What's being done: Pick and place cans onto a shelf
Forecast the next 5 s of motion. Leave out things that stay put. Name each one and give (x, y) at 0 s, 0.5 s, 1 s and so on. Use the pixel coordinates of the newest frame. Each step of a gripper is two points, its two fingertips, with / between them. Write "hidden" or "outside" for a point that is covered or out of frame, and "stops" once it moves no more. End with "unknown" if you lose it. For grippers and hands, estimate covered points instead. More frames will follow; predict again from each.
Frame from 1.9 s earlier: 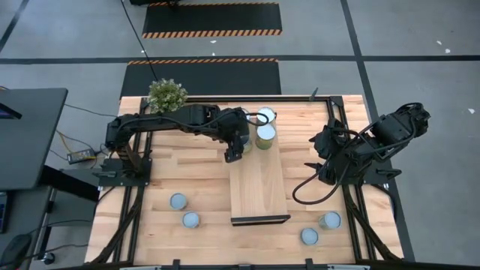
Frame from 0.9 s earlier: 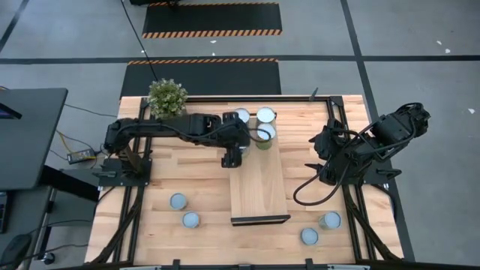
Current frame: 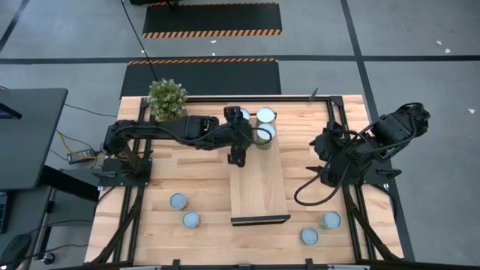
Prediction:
robot's left gripper: (248, 123)/(250, 145) (228, 157)/(231, 180) (215, 176)/(220, 199) (212, 179)/(218, 202) (206, 179)/(213, 201) (188, 195)/(190, 216) (168, 195)/(173, 211) (169, 198)/(175, 213) (179, 195)/(185, 210) (180, 194)/(185, 206) (197, 173)/(204, 185)
robot's right gripper: (307, 168)/(310, 146) (316, 196)/(315, 173) (327, 228)/(322, 206) (333, 233)/(323, 213) (325, 243)/(314, 223) (319, 242)/(310, 221) (319, 234)/(310, 213) (316, 232)/(309, 211) (313, 230)/(307, 209) (313, 229)/(307, 209) (314, 207)/(310, 187)

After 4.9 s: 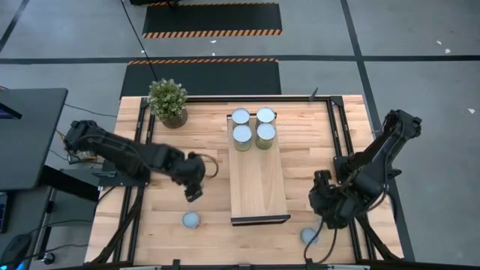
small tin can with yellow-green label: hidden hidden hidden hidden hidden (251, 169) (254, 158) (256, 155) (259, 154) stops
robot's left gripper: (193, 178)/(199, 190) (219, 164)/(226, 176) (242, 163)/(248, 178) (247, 166)/(252, 184) (249, 162)/(250, 183) (250, 159)/(246, 178) (258, 145)/(256, 163) (248, 161)/(251, 176) (249, 154)/(251, 166) (254, 157)/(257, 170) (218, 195)/(217, 210)
robot's right gripper: (315, 212)/(311, 192) (311, 200)/(309, 180) (310, 200)/(309, 180) (309, 199)/(308, 179) (309, 199)/(308, 179) (309, 199)/(307, 179) (308, 199)/(307, 178) (307, 198)/(307, 178) (305, 200)/(305, 179) stops

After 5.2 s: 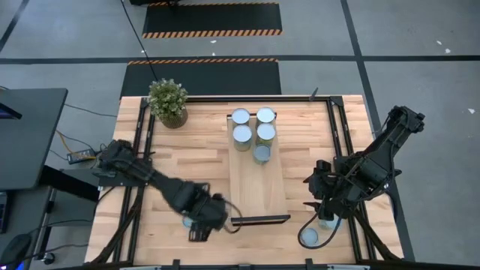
small tin can with red label: (191, 220) (191, 220) (191, 220) (191, 220) hidden hidden hidden (239, 166) stops
robot's left gripper: (207, 210)/(206, 224) (172, 226)/(176, 246) (174, 220)/(186, 236) (185, 215)/(199, 228) (186, 217)/(202, 225) (193, 213)/(203, 223) (211, 182)/(207, 198) (236, 159)/(235, 175) (237, 161)/(240, 176) (240, 160)/(245, 178) (233, 161)/(238, 181)

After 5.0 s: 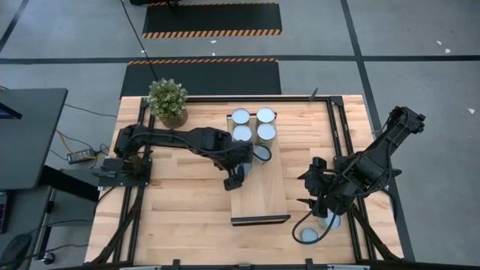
robot's left gripper: (233, 161)/(238, 181) (229, 154)/(236, 174) (224, 155)/(231, 175) (228, 149)/(237, 169) (241, 157)/(247, 178) (249, 167)/(253, 190) (257, 177)/(262, 198) (248, 171)/(255, 192) (241, 169)/(247, 191) (231, 166)/(237, 187) (231, 166)/(237, 187)
robot's right gripper: (297, 199)/(298, 179) (297, 199)/(298, 179) (296, 200)/(297, 180) (296, 201)/(297, 180) (296, 201)/(297, 180) (296, 201)/(296, 180) (296, 201)/(296, 181) (296, 201)/(296, 181) (307, 214)/(304, 193) (324, 233)/(318, 212) (333, 234)/(323, 214)

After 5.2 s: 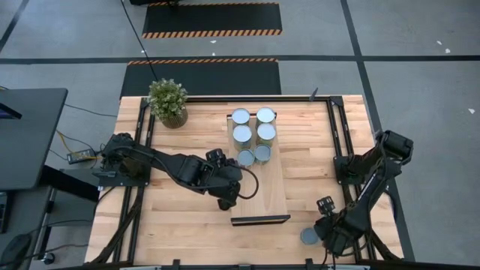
tin can with pale green label: hidden hidden (302, 189) (281, 177) (273, 176) (267, 174) (267, 172) hidden (269, 167) stops
robot's left gripper: (231, 166)/(237, 187) (231, 167)/(236, 189) (233, 173)/(234, 193) (225, 176)/(227, 190) (208, 167)/(210, 178) (205, 162)/(207, 172) (208, 162)/(210, 172) (219, 170)/(222, 180) (245, 173)/(249, 183) (244, 165)/(248, 174) (241, 171)/(245, 180)
robot's right gripper: (334, 231)/(325, 214) (331, 218)/(325, 202) (307, 194)/(305, 177) (282, 182)/(281, 167) (276, 185)/(274, 169) (272, 185)/(269, 168) (268, 177)/(265, 157) (271, 175)/(270, 154) (285, 178)/(287, 156) (299, 203)/(301, 180) (307, 228)/(308, 205)

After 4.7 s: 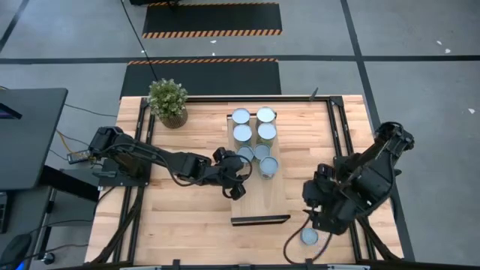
short tin can with teal label: (309, 236) (309, 236) (309, 236) (309, 236) (311, 229) (306, 207) (277, 197) (265, 200) (260, 202) (258, 200) (256, 196)
robot's left gripper: (243, 166)/(248, 175) (240, 175)/(243, 184) (237, 176)/(241, 185) (235, 177)/(239, 186) (234, 179)/(238, 187) (233, 181)/(237, 190) (231, 183)/(235, 192) (228, 190)/(232, 205) (227, 193)/(231, 208) (229, 181)/(235, 196) (229, 181)/(235, 196)
robot's right gripper: (304, 209)/(306, 186) (309, 241)/(307, 218) (314, 248)/(306, 226) (312, 246)/(304, 225) (311, 241)/(305, 225) (312, 214)/(310, 197) (279, 204)/(278, 186) (262, 213)/(260, 193) (261, 214)/(257, 192) (276, 207)/(269, 186) (267, 211)/(259, 191)

